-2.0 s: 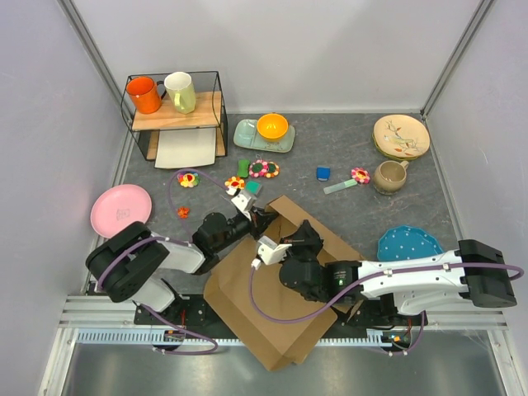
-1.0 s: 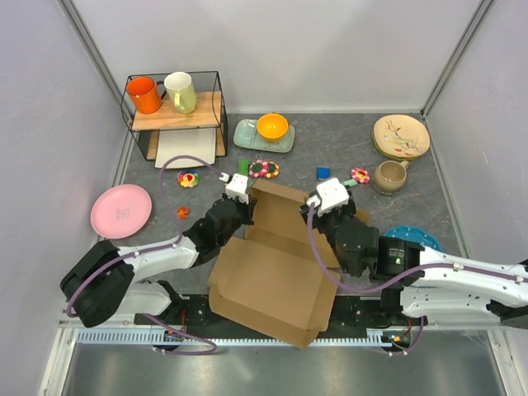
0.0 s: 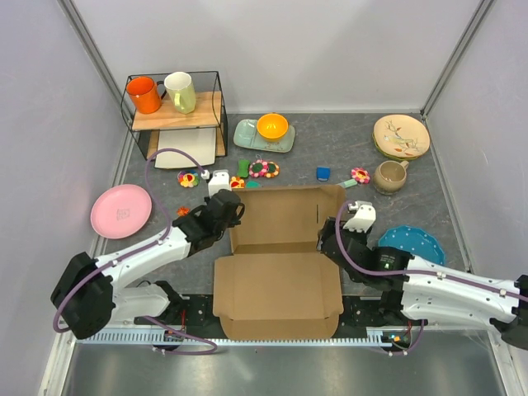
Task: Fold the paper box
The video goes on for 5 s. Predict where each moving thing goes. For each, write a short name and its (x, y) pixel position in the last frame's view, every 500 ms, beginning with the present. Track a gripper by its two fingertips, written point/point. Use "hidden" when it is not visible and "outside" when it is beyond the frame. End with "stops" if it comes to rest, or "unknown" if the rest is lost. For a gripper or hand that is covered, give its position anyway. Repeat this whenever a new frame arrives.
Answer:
brown cardboard box: (279, 262) (279, 262) (278, 263) (278, 263) (278, 266) (277, 268) (276, 267) (278, 253) (279, 247) (274, 249) (273, 249)
robot's left gripper: (232, 209)/(232, 209) (231, 209)/(231, 209) (231, 210)/(231, 210) (231, 210)/(231, 210) (232, 211)/(232, 211) (233, 212)/(233, 212) (230, 212)/(230, 212) (225, 204)/(225, 204) stops
robot's right gripper: (321, 232)/(343, 234) (314, 239)/(334, 242) (314, 237)/(319, 237) (302, 235)/(323, 227) (319, 195)/(343, 191) (314, 196)/(329, 192) (305, 200)/(325, 198) (319, 240)/(323, 240) (311, 248)/(325, 247) (327, 208)/(351, 209) (332, 204)/(349, 205)

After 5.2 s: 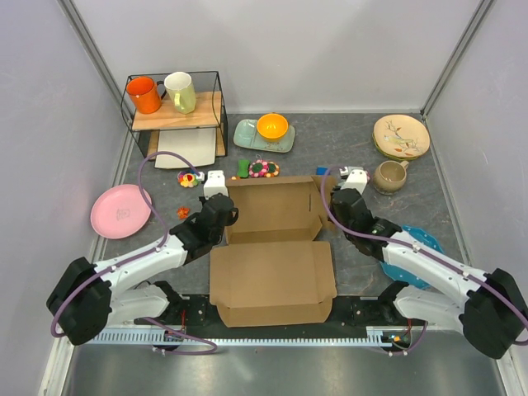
brown cardboard box: (273, 249) (273, 249) (274, 249) (274, 250) (274, 250) (275, 251) (277, 252) (279, 252) (278, 254) (277, 256) (280, 260)
robot's left gripper: (225, 201)/(225, 201) (225, 200)/(225, 200) (226, 200)/(226, 200) (228, 200)/(228, 200) (228, 200)/(228, 200) (230, 201)/(230, 201) (235, 200)/(235, 200) (235, 200)/(235, 200) (234, 201)/(234, 201) (235, 202)/(235, 202) (233, 204)/(241, 204)
robot's right gripper: (331, 203)/(336, 203) (324, 205)/(324, 205) (304, 211)/(308, 210) (311, 208)/(329, 203) (335, 200)/(353, 203) (313, 208)/(332, 207) (309, 202)/(323, 201) (323, 199)/(323, 199) (319, 202)/(332, 201) (321, 212)/(321, 212) (322, 213)/(322, 213)

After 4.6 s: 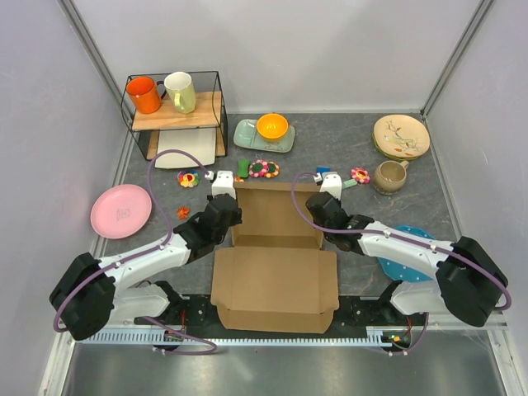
robot's left gripper: (235, 202)/(235, 202) (233, 206)/(242, 207) (238, 209)/(238, 209) (242, 199)/(242, 199) (240, 201)/(240, 201) (241, 198)/(241, 198) (241, 199)/(241, 199) (241, 200)/(241, 200) (230, 202)/(244, 205) (227, 197)/(245, 204) (222, 183)/(239, 183)
robot's right gripper: (321, 212)/(321, 212) (322, 213)/(322, 213) (326, 210)/(326, 210) (326, 203)/(326, 203) (318, 211)/(336, 211) (315, 221)/(340, 217) (319, 204)/(343, 203) (319, 197)/(335, 198) (322, 198)/(330, 199) stops

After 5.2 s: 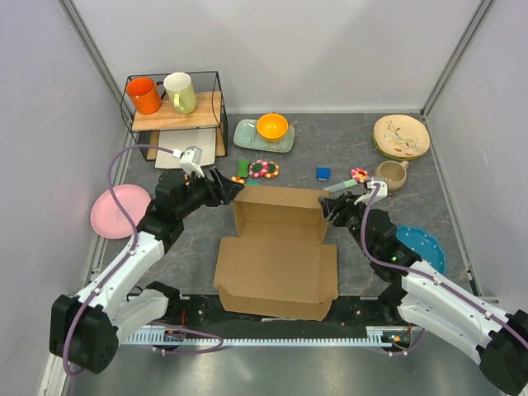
brown cardboard box: (278, 252) (278, 253) (277, 254) (277, 255) (274, 257) (276, 255) (276, 255) (276, 255) (276, 255) (282, 239) (294, 201)
robot's left gripper: (229, 185)/(243, 185) (238, 197)/(243, 197) (236, 201)/(240, 201) (234, 205)/(237, 204) (230, 205)/(234, 205) (219, 200)/(234, 195) (187, 200)/(208, 192) (176, 220)/(198, 211) (176, 222)/(197, 212) (176, 220)/(197, 211) (168, 180)/(189, 170)
robot's right gripper: (320, 199)/(331, 199) (320, 203)/(330, 204) (321, 207)/(328, 208) (320, 210)/(326, 212) (316, 211)/(326, 215) (327, 200)/(352, 203) (282, 211)/(307, 193) (278, 229)/(288, 208) (288, 214)/(290, 205) (296, 201)/(296, 201) (356, 159)/(356, 159)

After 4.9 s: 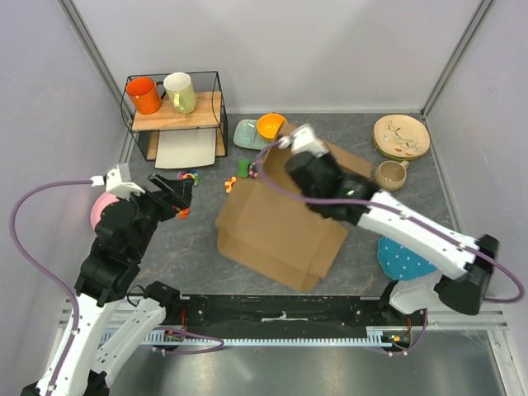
brown cardboard box: (292, 207) (298, 187) (301, 181) (301, 181) (301, 181) (297, 178) (275, 162) (273, 170) (269, 185) (264, 190) (267, 193)
robot's left gripper: (170, 188)/(191, 178) (173, 185)/(194, 176) (179, 195)/(200, 187) (183, 200)/(203, 193) (186, 205)/(206, 197) (187, 206)/(207, 198) (186, 203)/(206, 196) (183, 196)/(202, 189) (189, 199)/(206, 193) (190, 202)/(208, 195) (188, 206)/(207, 198)
robot's right gripper: (335, 161)/(335, 161) (350, 182)/(352, 181) (307, 178)/(328, 165) (324, 155)/(336, 142) (339, 154)/(350, 142) (344, 151)/(344, 151) (351, 140)/(351, 140) (341, 215)/(341, 215) (313, 245)/(313, 245) (285, 222)/(304, 234) (346, 177)/(369, 188)

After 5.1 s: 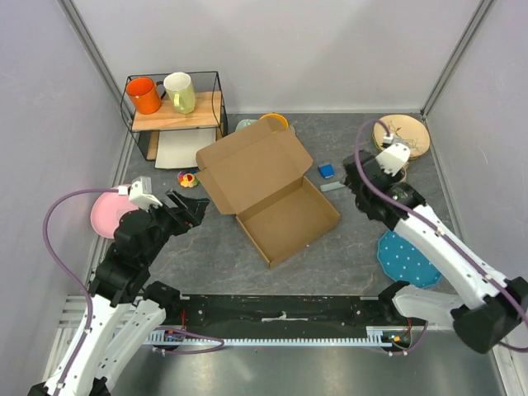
pink flower toy: hidden (361, 175) (361, 175) (361, 176) (363, 183) (362, 185) hidden hidden (292, 223) stops
robot's left gripper: (189, 206)/(207, 199) (194, 209)/(212, 201) (196, 213)/(214, 205) (197, 214)/(215, 206) (197, 214)/(216, 207) (198, 215)/(216, 208) (198, 215)/(216, 208) (190, 220)/(209, 211) stops
robot's right gripper: (354, 174)/(375, 186) (346, 162)/(365, 168) (345, 165)/(363, 167) (351, 168)/(367, 170) (364, 175)/(365, 175) (359, 172)/(359, 172) (302, 195)/(302, 195) (283, 213)/(293, 210) (309, 159)/(329, 161) (300, 135)/(321, 137) (289, 138)/(306, 139)

